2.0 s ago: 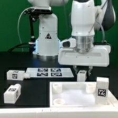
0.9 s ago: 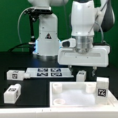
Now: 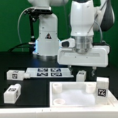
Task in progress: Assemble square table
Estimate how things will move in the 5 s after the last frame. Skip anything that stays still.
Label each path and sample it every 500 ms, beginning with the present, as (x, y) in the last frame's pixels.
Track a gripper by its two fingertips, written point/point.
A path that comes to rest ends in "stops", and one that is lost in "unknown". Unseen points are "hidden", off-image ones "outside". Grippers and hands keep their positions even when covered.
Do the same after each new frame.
white table leg with tags: (81, 76) (81, 76) (81, 76) (81, 76) (81, 76) (81, 76) (81, 76) (81, 76) (81, 76) (80, 75) (78, 71)
gripper: (75, 75)/(91, 76) (68, 67)/(84, 67) (73, 65)/(90, 63) (71, 66)/(88, 64) (73, 72)/(91, 71) (73, 72)/(89, 73) (71, 73)/(87, 75) (76, 76)/(93, 76) (75, 76)/(91, 78) (77, 77)/(86, 78) (76, 69)/(83, 70)

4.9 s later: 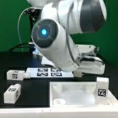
white table leg with tags: (79, 72) (75, 67) (71, 63) (70, 64) (68, 67) (62, 71) (57, 75) (57, 82) (59, 86) (60, 88) (60, 88)
gripper: (76, 72)/(84, 72) (78, 67)/(86, 67) (68, 64)/(77, 62) (69, 66)/(78, 65) (63, 64)/(74, 63) (52, 70)/(63, 70) (50, 73)/(62, 72) (51, 79)/(63, 79) (55, 85)/(67, 84) (54, 86)/(65, 86) (48, 86)/(71, 86)

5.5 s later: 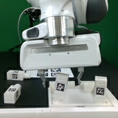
white square tabletop: (77, 94) (77, 94) (79, 94) stops
white table leg with tags: (100, 90) (100, 90) (103, 90) (103, 91) stops
gripper: (49, 86)/(74, 85) (49, 87)/(74, 85) (55, 87)/(66, 86) (56, 88)/(64, 90) (60, 88)/(63, 91) (53, 83)/(73, 86) (48, 86)/(74, 84) (49, 87)/(71, 85) (54, 87)/(65, 87) (56, 86)/(62, 88) (56, 86)/(60, 88)

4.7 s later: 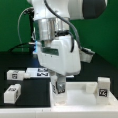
gripper: (55, 86)/(60, 88) (52, 85)/(64, 89) (49, 85)/(71, 87) (48, 86)/(70, 86) (54, 86)/(64, 87) (58, 86)/(61, 89) (60, 85)/(64, 90) (54, 85)/(73, 90) (48, 86)/(73, 87) (55, 87)/(65, 88) (57, 86)/(61, 89)

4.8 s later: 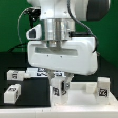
gripper: (55, 86)/(63, 88) (61, 86)/(62, 90) (57, 84)/(71, 90) (53, 86)/(74, 89) (44, 88)/(69, 87) (52, 88)/(62, 88) (55, 87)/(62, 91) (60, 87)/(60, 91) (60, 86)/(67, 94) (58, 86)/(73, 92) (44, 87)/(69, 89)

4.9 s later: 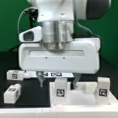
white table leg with tags: (61, 91) (58, 91) (60, 91) stops
gripper: (46, 87)/(70, 89) (50, 88)/(64, 89) (54, 87)/(61, 90) (58, 87)/(58, 91) (59, 86)/(57, 90) (61, 75)/(56, 81) (64, 69)/(61, 74) (72, 66)/(70, 71) (75, 67)/(74, 73) (72, 71)/(71, 77) (74, 81)/(74, 88)

